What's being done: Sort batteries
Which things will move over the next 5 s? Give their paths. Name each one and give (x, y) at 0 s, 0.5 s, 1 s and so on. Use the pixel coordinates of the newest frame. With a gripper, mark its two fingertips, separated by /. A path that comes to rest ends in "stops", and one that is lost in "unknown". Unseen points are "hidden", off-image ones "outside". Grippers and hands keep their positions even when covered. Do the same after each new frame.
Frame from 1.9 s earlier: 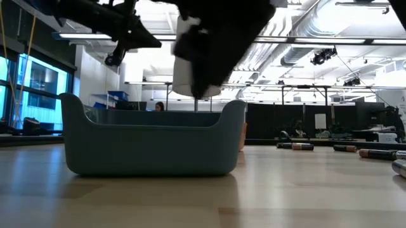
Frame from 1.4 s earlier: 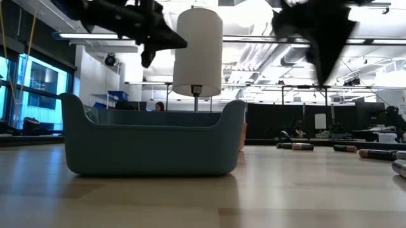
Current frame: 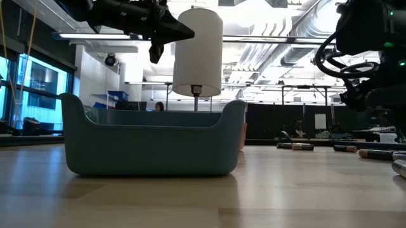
black and copper battery: (378, 155) (378, 155) (378, 155) (378, 155) (378, 155) (378, 155) (378, 155) (372, 155) (366, 154) stops
silver battery: (402, 156) (403, 156) (403, 155) (404, 155) (404, 155) (404, 155) (404, 155) (395, 155) (382, 153) (378, 152) (375, 151)
robot's left gripper: (194, 34)/(194, 34) (191, 27)/(191, 27) (187, 40)/(187, 40) (162, 55)/(162, 55) (141, 38)/(141, 38) (176, 26)/(176, 26) (180, 39)/(180, 39) (184, 42)/(184, 42) (191, 34)/(191, 34) stops
robot's right gripper: outside (328, 76)/(329, 78) (208, 48)/(208, 53) (197, 79)/(201, 96) (278, 59)/(271, 70) (375, 114)/(382, 116) outside outside outside (374, 140)/(378, 136) (356, 153)/(366, 149)

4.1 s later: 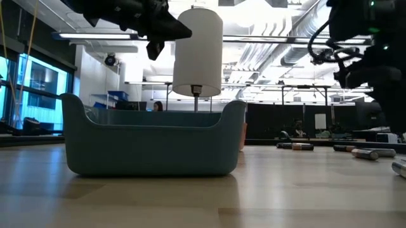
silver battery: (379, 153) (377, 152) (375, 151) (386, 151) (398, 152) (403, 153) stops
robot's left gripper: (191, 34)/(191, 34) (190, 33)/(190, 33) (189, 34)/(189, 34) (189, 34)/(189, 34) (189, 35)/(189, 35) (185, 47)/(185, 47) (184, 51)/(184, 51) (182, 41)/(182, 41) (185, 46)/(185, 46) (188, 45)/(188, 45) (170, 24)/(170, 24)
robot's right gripper: (401, 135)/(403, 134) (367, 142)/(370, 138) (350, 153)/(360, 151) (351, 154)/(368, 152) (364, 137)/(386, 138) (382, 151)/(403, 151) (325, 124)/(339, 127) (308, 124)/(317, 124) (300, 146)/(307, 146) (305, 150)/(306, 149) (258, 74)/(259, 76)

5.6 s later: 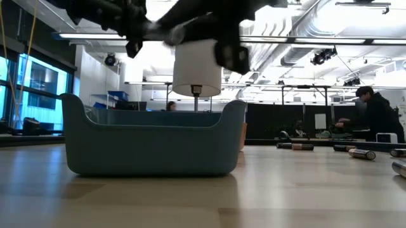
blue plastic bin: (153, 137) (153, 137) (153, 137) (153, 137) (172, 137) (196, 137) (207, 137) (212, 137) (212, 137) (214, 137) (219, 137)
silver battery: (164, 33) (151, 115) hidden hidden hidden hidden hidden hidden hidden hidden hidden
robot's left gripper: (165, 37)/(165, 37) (167, 5)/(167, 5) (151, 16)/(151, 16) (55, 82)/(55, 82) (85, 152)/(85, 152) (119, 140)/(119, 140) (133, 148)/(133, 148) (143, 161)/(143, 161) stops
robot's right gripper: (164, 34)/(166, 41) (157, 105)/(161, 111) (139, 95)/(144, 103) (120, 115)/(126, 120) (120, 128)/(127, 130) (136, 125)/(139, 124) (169, 154)/(169, 148) (157, 155)/(160, 152) (157, 175)/(160, 171) (168, 178)/(172, 171) (178, 193)/(179, 191)

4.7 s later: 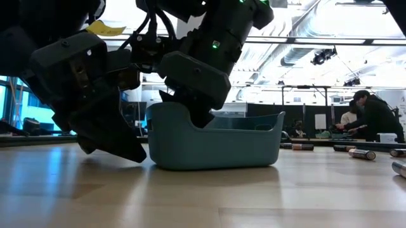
blue plastic bin: (214, 137) (221, 137) (224, 137) stops
black and copper battery: hidden hidden hidden (186, 57) (201, 56) (203, 103) hidden hidden hidden hidden hidden
robot's left gripper: (143, 159)/(143, 159) (142, 160)/(142, 160) (135, 162)/(135, 162) (138, 83)/(138, 83) (127, 24)/(127, 24) (142, 3)/(142, 3) (164, 9)/(164, 9) (206, 23)/(206, 23) (203, 33)/(203, 33) (202, 32)/(202, 32) (178, 10)/(178, 10)
robot's right gripper: (175, 190)/(177, 185) (172, 166)/(174, 164) (167, 114)/(168, 115) (164, 65)/(166, 68) (185, 55)/(187, 59) (198, 102)/(200, 103) (202, 107)/(213, 114) (287, 113)/(294, 115) (300, 142)/(306, 142) (309, 158)/(310, 158) (244, 83)/(245, 85)

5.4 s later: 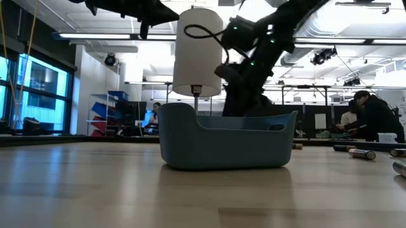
silver battery: (402, 168) (402, 168) (402, 168) (400, 169) (329, 112) hidden hidden hidden hidden hidden hidden
black and copper battery: (292, 146) (292, 146) (292, 146) (292, 146) (292, 146) (292, 146) (292, 146) (292, 146) (296, 147) (301, 147) (305, 148)
robot's left gripper: (179, 17)/(179, 17) (179, 17)/(179, 17) (176, 21)/(176, 21) (176, 23)/(176, 23) (176, 8)/(176, 8) (176, 13)/(176, 13) (175, 14)/(175, 14) (174, 21)/(174, 21) (174, 25)/(174, 25) (172, 31)/(172, 31) (172, 31)/(172, 31)
robot's right gripper: (222, 120)/(229, 123) (287, 92)/(296, 100) outside (403, 197)/outside (325, 103)/(329, 105) (239, 100)/(241, 101) (223, 119)/(229, 124) (285, 124)/(297, 125) (279, 141)/(291, 143) (282, 153)/(295, 154) (274, 129)/(276, 130)

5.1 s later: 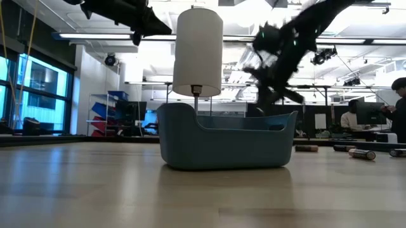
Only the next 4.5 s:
black and copper battery: (362, 155) (362, 155) (362, 155) (362, 155) (349, 155) (336, 155) (322, 155) (305, 139) (287, 116) hidden
robot's right gripper: (256, 115)/(258, 116) (221, 119)/(227, 123) (268, 102)/(278, 108) (352, 107)/(370, 107) (360, 158)/(377, 156) (356, 162)/(375, 162) (313, 133)/(324, 137) (326, 174)/(332, 173) (245, 106)/(247, 107) (224, 120)/(232, 125)

